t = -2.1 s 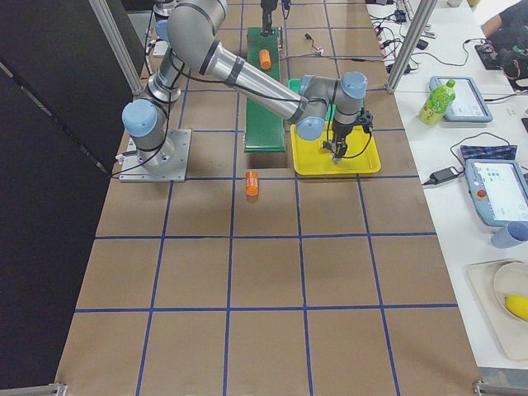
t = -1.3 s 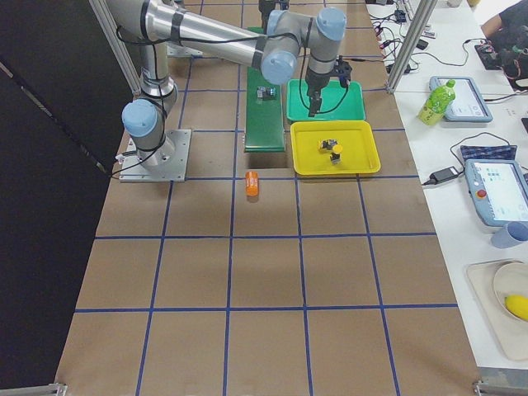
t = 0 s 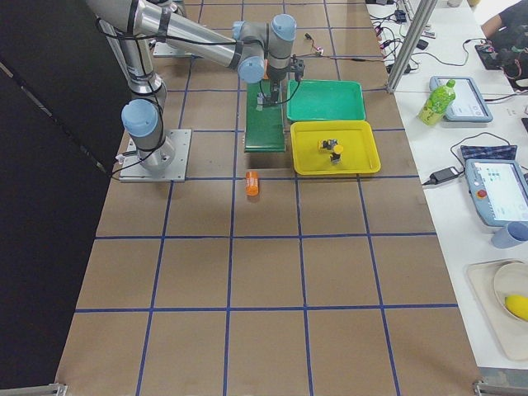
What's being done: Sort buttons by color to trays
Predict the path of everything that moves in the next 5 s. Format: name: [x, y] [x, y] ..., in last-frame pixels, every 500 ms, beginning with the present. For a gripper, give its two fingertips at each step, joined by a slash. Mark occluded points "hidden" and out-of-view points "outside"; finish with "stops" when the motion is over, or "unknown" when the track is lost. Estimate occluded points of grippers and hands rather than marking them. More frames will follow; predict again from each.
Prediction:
green push button with dark body: [266, 100] [266, 103] [266, 106] [275, 102] [288, 96] [301, 99] [314, 105] [325, 110] stops
plain orange cylinder: [265, 70] hidden hidden hidden [266, 81] [266, 83] [266, 86] [266, 89] [266, 91] [266, 94] [266, 97]
robot's right gripper: [272, 88]/[272, 104] [270, 91]/[268, 108] [270, 98]/[269, 110] [274, 100]/[273, 106] [303, 91]/[302, 97] [321, 98]/[321, 104] [323, 85]/[323, 102] [305, 62]/[303, 80] [279, 65]/[277, 82] [277, 72]/[276, 90] [276, 65]/[274, 82]

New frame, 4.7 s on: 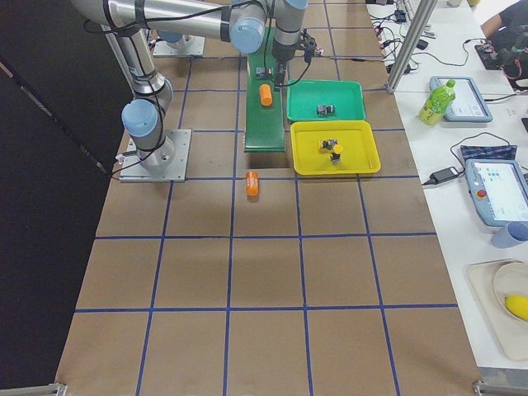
green push button with dark body: [264, 73] [264, 76] [264, 79] [264, 83] [264, 85] [265, 87] [265, 91] [268, 90] [274, 86] [286, 84] [315, 87]
plain orange cylinder: [266, 95] [266, 99] [266, 102] [266, 106] [266, 109] [266, 112] [266, 115] [266, 119] [266, 123] [266, 126] [267, 129]
robot's right gripper: [277, 72]/[275, 89] [276, 63]/[275, 80] [275, 64]/[274, 80] [272, 66]/[271, 82] [272, 66]/[272, 82] [271, 70]/[271, 85] [264, 81]/[264, 95] [262, 89]/[261, 101] [265, 90]/[264, 96] [286, 82]/[287, 88] [313, 86]/[313, 92]

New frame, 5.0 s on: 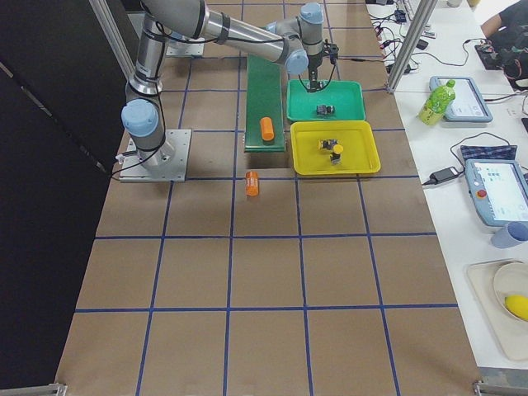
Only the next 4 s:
green push button with dark body: [314, 87] [317, 93] [319, 100] stops
plain orange cylinder: [266, 129] [267, 132] [267, 135] [267, 139] [271, 152] [278, 171] [279, 180] [276, 182] [274, 185]
robot's right gripper: [312, 86]/[312, 92] [315, 81]/[316, 92] [293, 56]/[293, 70] [272, 52]/[271, 66] [275, 58]/[272, 74] [275, 62]/[271, 78] [274, 64]/[270, 80] stops

